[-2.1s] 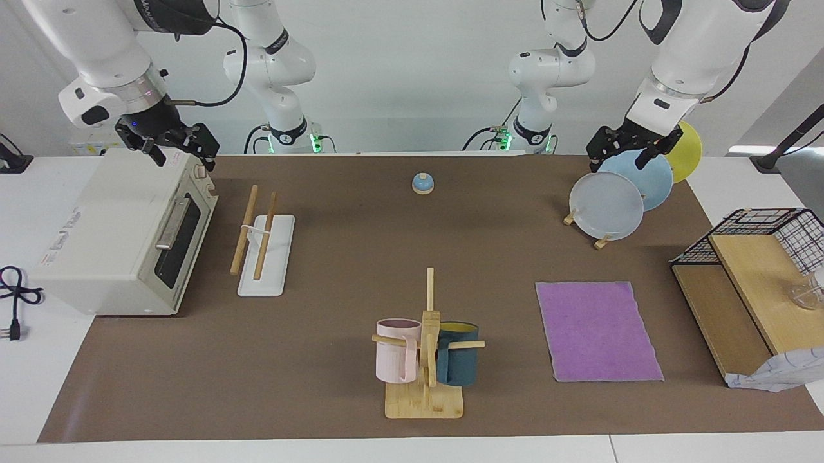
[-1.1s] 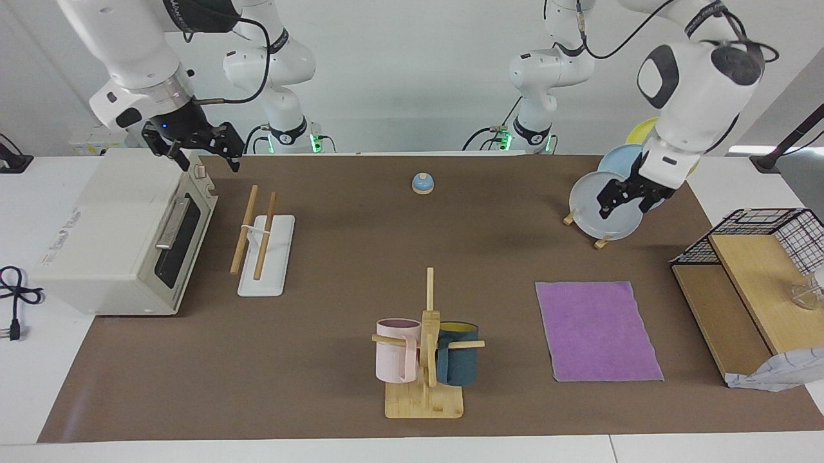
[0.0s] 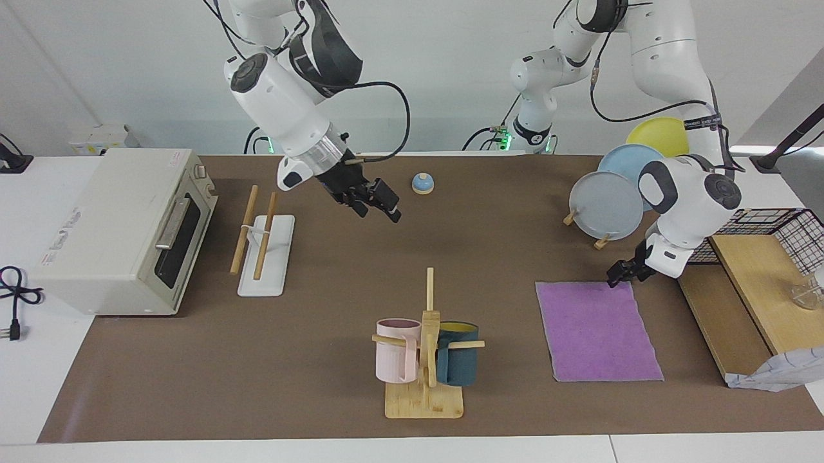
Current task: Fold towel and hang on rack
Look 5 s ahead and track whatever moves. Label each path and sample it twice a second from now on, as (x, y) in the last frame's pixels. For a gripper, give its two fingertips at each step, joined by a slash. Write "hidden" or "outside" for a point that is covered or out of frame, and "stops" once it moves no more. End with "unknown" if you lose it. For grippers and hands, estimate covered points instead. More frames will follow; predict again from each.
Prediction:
purple and grey towel: (599, 331) (599, 331) (599, 331) (599, 331) (586, 331) (556, 322) stops
robot's left gripper: (613, 286)/(640, 279) (618, 288)/(634, 283) (624, 288)/(628, 287) (626, 288)/(626, 287) (606, 281)/(606, 281) (526, 272)/(527, 272) (529, 265)/(550, 268) (553, 278)/(584, 284) (547, 291)/(572, 296) (550, 296)/(565, 299) (556, 299)/(557, 299)
robot's right gripper: (369, 215)/(399, 219) (384, 214)/(412, 220) (405, 207)/(430, 216) (416, 207)/(439, 216) (415, 207)/(438, 216) (415, 207)/(438, 216) (415, 207)/(438, 216) (415, 207)/(438, 216) (422, 205)/(444, 215) stops

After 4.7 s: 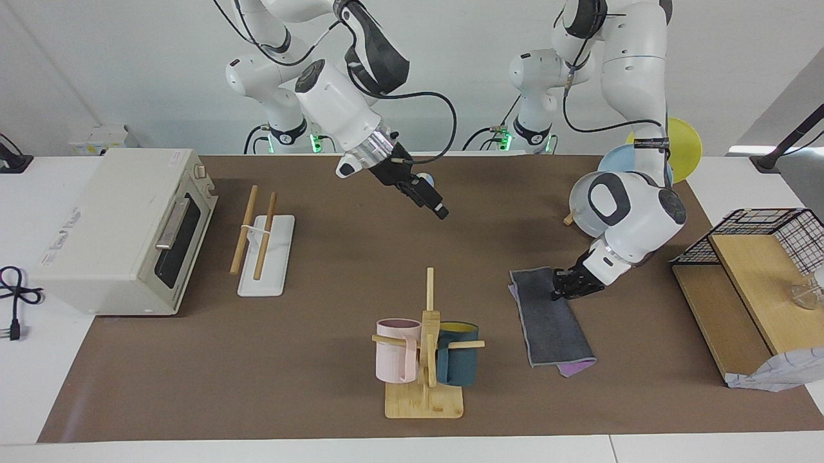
purple and grey towel: (552, 320) (552, 320) (542, 297) (532, 273) (521, 250) (520, 250) (519, 250) (519, 250) (519, 252) (519, 254) (474, 254)
robot's left gripper: (555, 299)/(559, 300) (557, 294)/(557, 294) (537, 241)/(537, 241) (534, 238)/(535, 238) (533, 236)/(533, 235) (530, 233)/(530, 233) (530, 233)/(530, 233) (528, 233)/(528, 233) (527, 233)/(527, 233) (527, 233)/(527, 233) (527, 238)/(526, 226)
robot's right gripper: (424, 205)/(444, 216) (424, 205)/(443, 216) (439, 201)/(449, 215) (461, 189)/(462, 209) (489, 185)/(491, 205) (498, 185)/(495, 207) (508, 198)/(503, 222) (507, 222)/(500, 247) (518, 237)/(515, 251) (518, 244)/(518, 245) (515, 246)/(515, 247)

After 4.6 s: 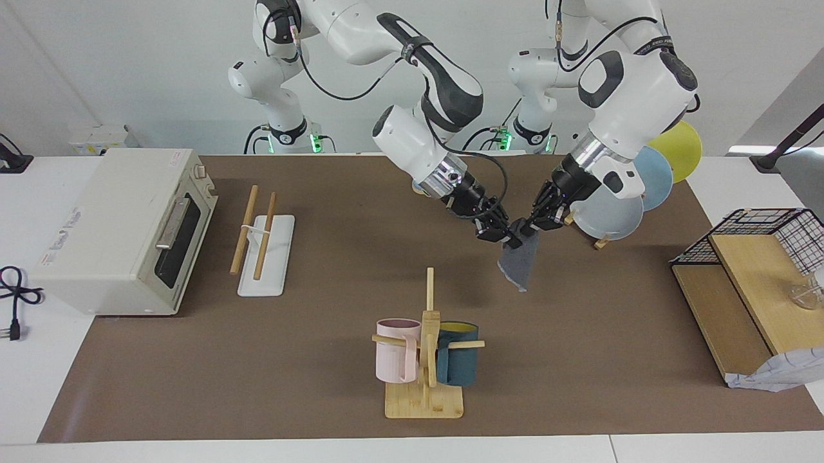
purple and grey towel: (519, 255) (466, 254) (414, 254) (364, 247) (306, 236) (263, 232) stops
robot's left gripper: (527, 233)/(527, 232) (527, 240)/(526, 224) (531, 242)/(529, 215) (531, 243)/(526, 214) (585, 239)/(581, 213) (600, 223)/(625, 210) (610, 175)/(652, 175) (599, 159)/(642, 161) (613, 168)/(657, 171) (615, 168)/(658, 170) (624, 168)/(667, 168)
robot's right gripper: (518, 244)/(518, 245) (514, 245)/(514, 246) (451, 253)/(452, 254) (347, 227)/(349, 228) (269, 218)/(271, 218) (238, 220)/(240, 220) (234, 219)/(236, 220) (229, 220)/(232, 220) (208, 218)/(242, 220) (204, 206)/(249, 210) (171, 169)/(218, 175)

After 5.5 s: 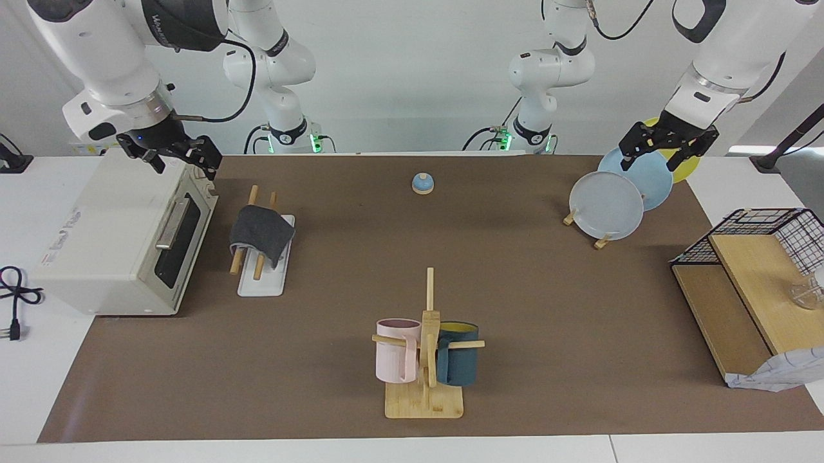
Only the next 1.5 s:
robot's left gripper: (627, 167)/(669, 167) (632, 153)/(676, 153) (630, 140)/(674, 140) (619, 153)/(661, 153)

